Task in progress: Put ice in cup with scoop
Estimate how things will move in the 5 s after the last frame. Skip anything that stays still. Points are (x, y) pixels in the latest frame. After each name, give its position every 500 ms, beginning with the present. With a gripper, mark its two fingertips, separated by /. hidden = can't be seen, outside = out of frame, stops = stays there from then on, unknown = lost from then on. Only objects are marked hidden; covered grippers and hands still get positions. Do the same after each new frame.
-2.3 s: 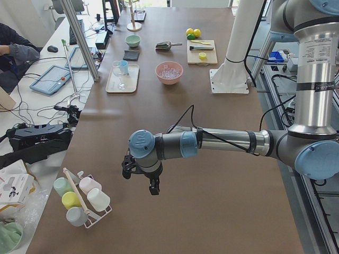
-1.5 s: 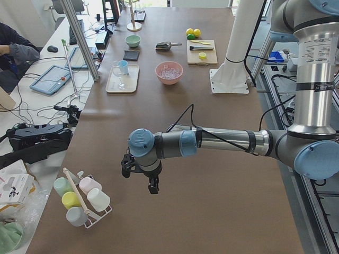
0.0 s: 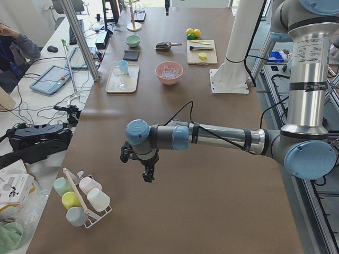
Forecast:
metal scoop: (166, 46) (166, 46) (166, 46) (166, 46) (166, 46) (166, 45) (165, 44) (165, 43) (164, 37) (163, 35) (162, 38)
left gripper: (148, 182)/(150, 179) (154, 150)/(157, 147) (161, 117)/(163, 116) (167, 87)/(170, 86) (172, 80)/(175, 79) (172, 78)/(175, 78) stops
right gripper: (167, 15)/(167, 14) (170, 27)/(170, 25) (174, 39)/(174, 36) (176, 50)/(176, 46) (176, 48)/(176, 45) (176, 46)/(176, 44) (176, 45)/(176, 43) (176, 43)/(176, 41) (175, 35)/(175, 33) (173, 31)/(173, 30) (169, 32)/(170, 31)

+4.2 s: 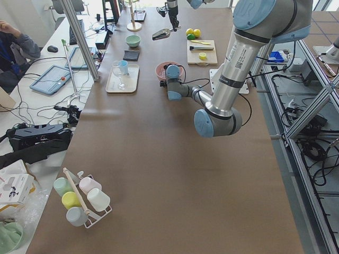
metal scoop: (163, 34) (162, 37) (161, 40) (160, 43) (165, 44) (169, 46) (169, 50) (169, 53) (169, 55) (168, 58) (167, 62)
right gripper: (175, 31)/(175, 29) (171, 32)/(172, 31) (167, 32)/(169, 32) (164, 33)/(166, 33) (166, 35)/(168, 35) (167, 36)/(170, 36) (167, 39)/(170, 39) (167, 43)/(170, 43) (166, 45)/(169, 45) (166, 49)/(168, 49) (165, 55)/(167, 55)

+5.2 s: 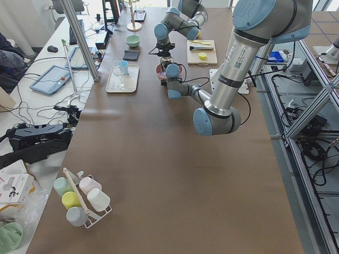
metal scoop: (166, 63) (165, 64) (165, 64) (166, 63) (166, 62) (166, 58) (166, 57) (166, 57) (163, 54) (158, 48) (154, 42)
right gripper: (164, 57)/(167, 57) (163, 58)/(166, 58) (164, 58)/(167, 58) (165, 57)/(168, 57) (167, 56)/(169, 56) (167, 52)/(170, 52) (168, 52)/(170, 52) (168, 52)/(171, 52) (166, 48)/(169, 49) (163, 42)/(165, 43) (159, 36)/(161, 37)

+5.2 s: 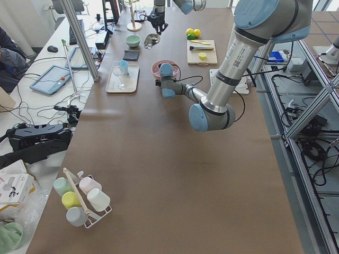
metal scoop: (152, 40) (143, 37) (135, 34) (133, 37) (132, 41) (132, 44) (135, 45) (136, 45) (137, 45) (137, 45) (138, 42)
left gripper: (165, 76)/(168, 76) (161, 81)/(164, 81) (157, 87)/(160, 86) (147, 96)/(151, 96) (137, 107)/(140, 108) (129, 132)/(134, 133) (134, 154)/(140, 154) (140, 169)/(145, 167) (145, 173)/(149, 171) (148, 176)/(150, 174) (149, 178)/(151, 176)
right gripper: (158, 34)/(160, 35) (152, 34)/(153, 33) (147, 34)/(147, 32) (146, 35)/(145, 33) (145, 37)/(144, 35) (144, 38)/(143, 36) (146, 38)/(145, 36) (147, 38)/(146, 36) (148, 37)/(146, 35) (147, 36)/(146, 35) (149, 35)/(148, 33)

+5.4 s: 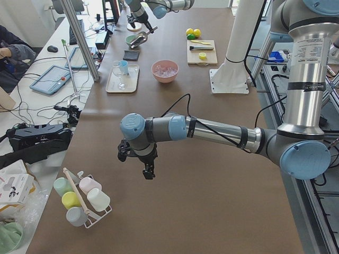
metal scoop: (140, 39) (148, 34) (156, 29) (163, 29) (167, 38) (167, 40) (166, 42) stops
left gripper: (149, 179)/(151, 177) (147, 176)/(149, 173) (145, 172)/(147, 170) (144, 170)/(146, 168) stops
right gripper: (153, 32)/(151, 30) (160, 29)/(159, 27) (167, 27)/(166, 25) (173, 28)/(172, 26) (177, 36)/(176, 33) (177, 39)/(176, 36) (176, 42)/(176, 39) (176, 43)/(175, 41) outside outside outside

